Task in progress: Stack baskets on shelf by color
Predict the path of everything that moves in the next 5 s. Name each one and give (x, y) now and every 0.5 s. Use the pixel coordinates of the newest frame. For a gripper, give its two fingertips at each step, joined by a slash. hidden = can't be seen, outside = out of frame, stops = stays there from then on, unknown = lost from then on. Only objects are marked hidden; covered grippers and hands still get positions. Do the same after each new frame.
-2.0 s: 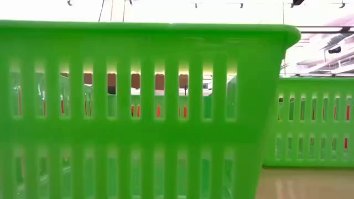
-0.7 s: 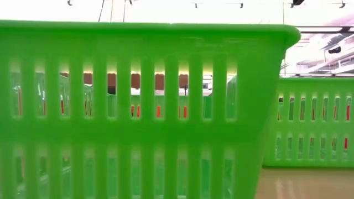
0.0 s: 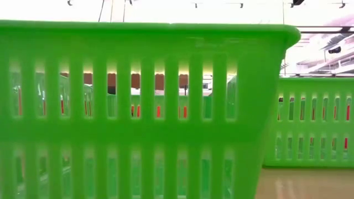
left gripper: outside outside outside outside outside outside (22, 14)/(89, 12) (50, 16)/(93, 17) (95, 22)/(99, 22) stops
right gripper: outside outside outside outside outside outside (253, 18)/(280, 26) (246, 28)/(269, 34) (245, 47)/(263, 50) (241, 62)/(258, 65) (231, 74)/(248, 77)

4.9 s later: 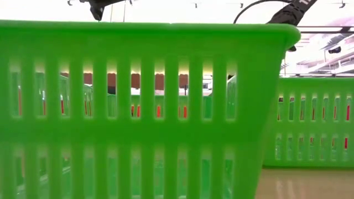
right gripper: (231, 76)/(249, 80) (232, 64)/(243, 65) (212, 45)/(219, 47) (187, 37)/(194, 39) (183, 42)/(189, 43) (183, 44)/(189, 45) (183, 46)/(190, 48) (176, 32)/(188, 36) (180, 33)/(190, 36) (182, 41)/(191, 42) (178, 46)/(186, 47)

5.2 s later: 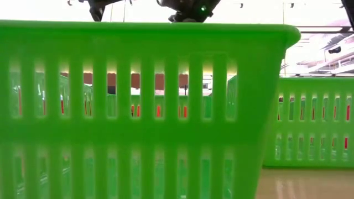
green slotted basket: (138, 111) (138, 111) (138, 111) (138, 111) (138, 111) (138, 111) (138, 111) (137, 110) (133, 110) stops
red slotted basket: (173, 116) (173, 116) (173, 116) (173, 116) (173, 116) (173, 116) (173, 116) (172, 116) (169, 108) (160, 83) (155, 57)
left gripper: (97, 23)/(100, 23) (97, 23)/(100, 23) (97, 23)/(100, 23) (96, 19)/(100, 20) (95, 16)/(100, 17) (94, 12)/(99, 13) (92, 9)/(97, 9) (91, 7)/(96, 8) outside outside outside
right gripper: (174, 47)/(183, 48) (174, 44)/(183, 45) (176, 45)/(185, 46) (180, 32)/(190, 39) (183, 19)/(195, 32) (198, 39)/(211, 50) (217, 74)/(229, 78) (220, 81)/(229, 81) (214, 85)/(219, 85) (193, 75)/(198, 75) (192, 52)/(197, 52)

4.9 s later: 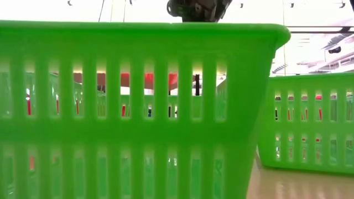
red slotted basket: (155, 60) (156, 48) (156, 42) (154, 43) (147, 38) (140, 12) (118, 15) hidden hidden hidden hidden
left gripper: outside (131, 12)/(144, 15) (133, 19)/(144, 19) (127, 33)/(136, 32) (130, 27)/(137, 26) outside (106, 12)/(110, 11) (107, 28)/(112, 28) (106, 38)/(111, 38) (105, 36)/(111, 35) (105, 36)/(115, 35)
right gripper: (191, 53)/(196, 53) (196, 47)/(201, 47) (197, 44)/(204, 44) (195, 43)/(207, 43) outside outside outside outside outside outside outside

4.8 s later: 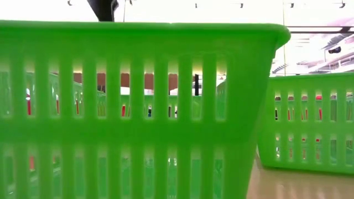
red slotted basket: (75, 124) (75, 124) (75, 124) (75, 124) (75, 124) (75, 124) (75, 124) (85, 119) (102, 84) (95, 39) (102, 18)
left gripper: (105, 32)/(112, 31) (105, 41)/(120, 40) (105, 50)/(128, 50) (103, 62)/(131, 62) (103, 82)/(126, 84) (105, 95)/(123, 96) (108, 104)/(120, 104) (111, 104)/(118, 104) (119, 63)/(125, 63) outside outside

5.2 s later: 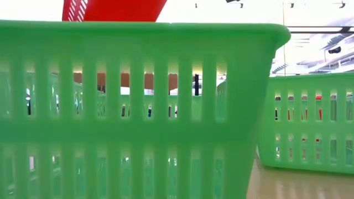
red slotted basket: (112, 12) (114, 6) (124, 5) (119, 3) (91, 6) (62, 9) (52, 10) (53, 16) (51, 32) (50, 40) hidden
left gripper: outside outside outside outside outside outside outside outside (24, 20)/(29, 21) (22, 30)/(29, 31) (21, 31)/(29, 32)

